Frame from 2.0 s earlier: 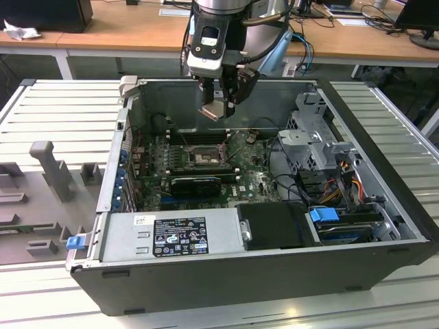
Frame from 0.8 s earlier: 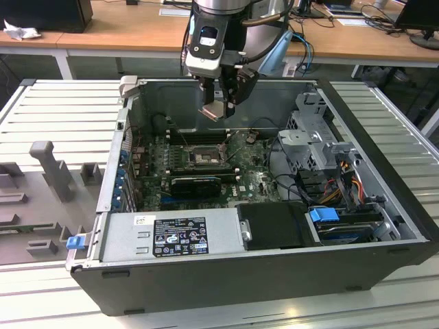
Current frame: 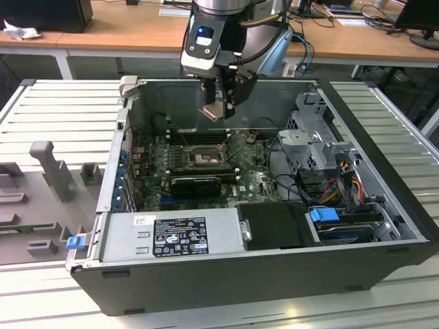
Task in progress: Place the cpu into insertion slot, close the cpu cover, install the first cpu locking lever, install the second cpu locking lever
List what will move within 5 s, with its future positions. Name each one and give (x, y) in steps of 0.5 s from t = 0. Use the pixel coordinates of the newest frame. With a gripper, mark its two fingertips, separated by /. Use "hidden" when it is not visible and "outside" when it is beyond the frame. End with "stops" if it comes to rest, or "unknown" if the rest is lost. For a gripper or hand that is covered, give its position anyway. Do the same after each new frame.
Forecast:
square silver CPU: (215, 110) (215, 111) (215, 111) (215, 111) (215, 111) (215, 111) (215, 111) (216, 112) (216, 113) (216, 115) (215, 121)
gripper: (227, 117)/(211, 105) (227, 118)/(212, 106) (227, 118)/(213, 106) (227, 119)/(213, 106) (227, 119)/(214, 106) (227, 119)/(214, 106) (227, 119)/(214, 106) (226, 121)/(216, 107) (225, 122)/(218, 108) (225, 125)/(218, 110) (224, 130)/(218, 115)

